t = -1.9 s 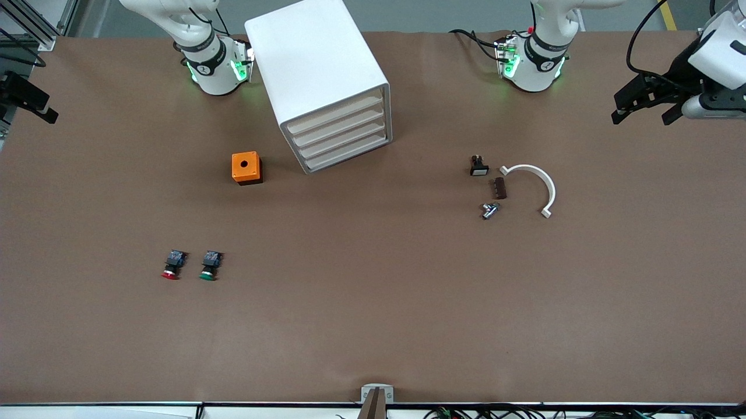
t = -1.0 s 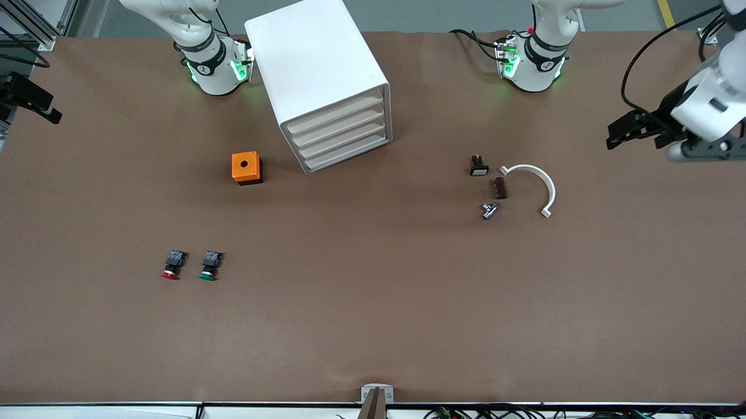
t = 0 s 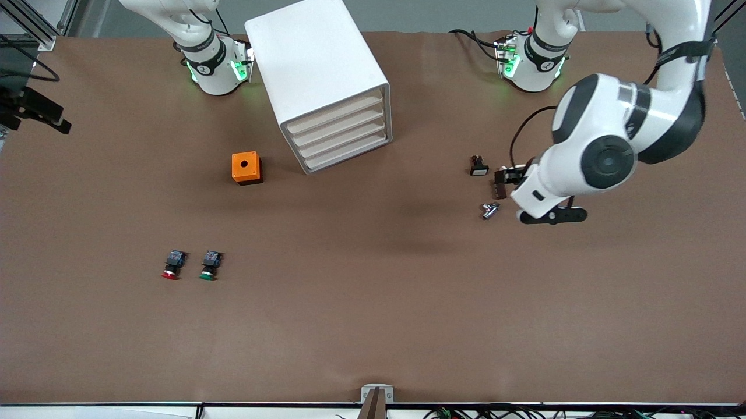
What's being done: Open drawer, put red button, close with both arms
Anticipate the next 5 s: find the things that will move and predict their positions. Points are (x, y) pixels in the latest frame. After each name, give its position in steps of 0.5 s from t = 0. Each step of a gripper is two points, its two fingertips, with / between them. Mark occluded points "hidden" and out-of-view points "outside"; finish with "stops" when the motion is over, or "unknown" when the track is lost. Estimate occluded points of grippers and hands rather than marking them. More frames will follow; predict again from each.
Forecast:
red push button: (174, 264) (174, 264) (174, 264) (174, 264) (174, 264) (174, 264) (174, 264) (172, 264) (169, 259) (202, 236) (253, 204)
robot's left gripper: (502, 179)/(541, 176) (436, 184)/(468, 167) (387, 180)/(407, 151) (366, 172)/(377, 140) (358, 158)/(366, 130) (359, 144)/(364, 124) (360, 135)/(364, 118) (359, 127)/(362, 114) (357, 116)/(358, 109) stops
robot's right gripper: (23, 128)/(70, 132) (64, 173)/(106, 176) (85, 197)/(125, 203) (122, 222)/(156, 229) (140, 246)/(171, 254) (149, 255)/(178, 264) (154, 255)/(181, 263) (163, 256)/(181, 261) (167, 254)/(179, 257) (196, 225)/(208, 232) (258, 192)/(270, 201)

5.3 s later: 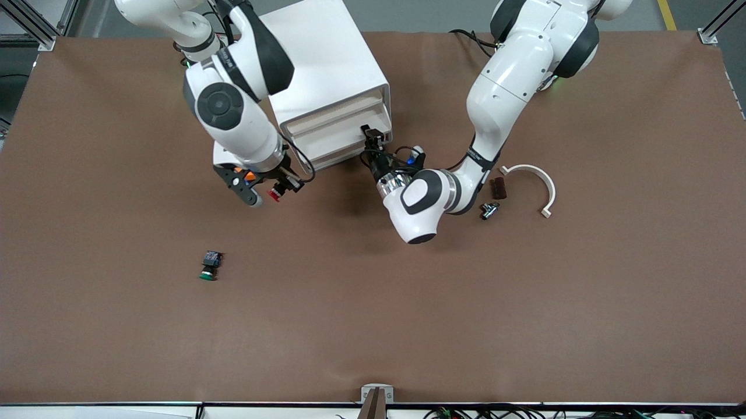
red push button: (281, 186) (315, 166) (338, 150) (351, 144) (356, 146) stops
white cabinet drawer: (326, 97) (335, 117) (340, 129) (342, 134) stops
robot's left gripper: (363, 128)/(363, 125) (370, 145)/(370, 143) (377, 157)/(377, 155) (374, 167)/(375, 158) (371, 180)/(377, 157) (379, 197)/(392, 169) (386, 200)/(409, 175) (397, 214)/(426, 196) (391, 221)/(423, 208) (375, 217)/(407, 204) (364, 204)/(395, 192)
robot's right gripper: (286, 175)/(297, 186) (321, 155)/(330, 166) (344, 141)/(353, 152) (355, 136)/(363, 147) (359, 139)/(368, 151) (356, 134)/(375, 158) (290, 163)/(317, 187) (192, 183)/(227, 198) (111, 180)/(151, 188) (48, 178)/(89, 177) (33, 174)/(78, 177)

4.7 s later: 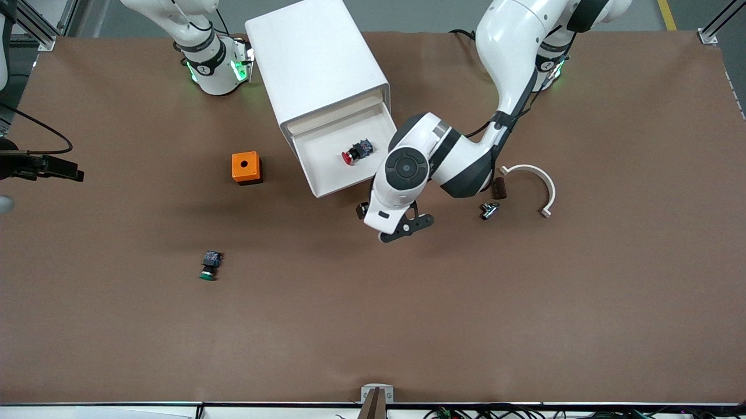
white cabinet drawer: (343, 135) (342, 134) (338, 124) (330, 103) (323, 88) (322, 83) stops
robot's left gripper: (368, 212)/(399, 200) (359, 197)/(389, 184) (346, 179)/(376, 166) (336, 163)/(365, 150) (328, 150)/(356, 135) (327, 144)/(354, 129) (328, 157)/(356, 141) (376, 164)/(412, 152) (486, 171)/(526, 163) (531, 179)/(574, 175) (574, 173)/(617, 170)
robot's right gripper: (38, 175)/(81, 177) (19, 171)/(66, 174) (32, 156)/(77, 157) (15, 149)/(59, 153) (25, 143)/(72, 144) (26, 128)/(74, 128) (22, 127)/(70, 127) (14, 126)/(62, 127) stops

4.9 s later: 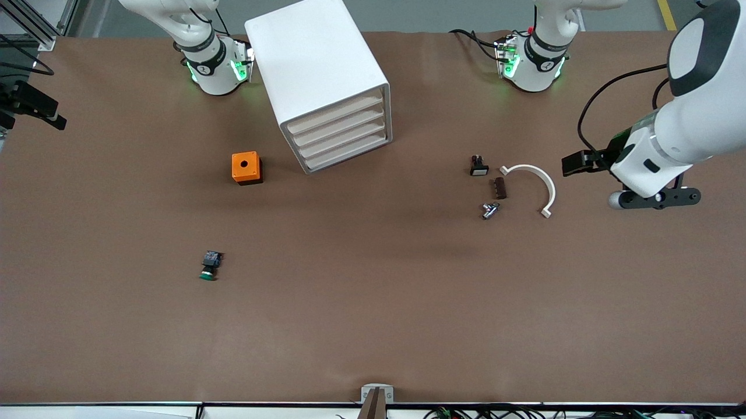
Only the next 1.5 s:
robot's left gripper: (566, 172)/(609, 169) (606, 170)/(650, 169) (639, 156)/(687, 154) (651, 149)/(700, 146)

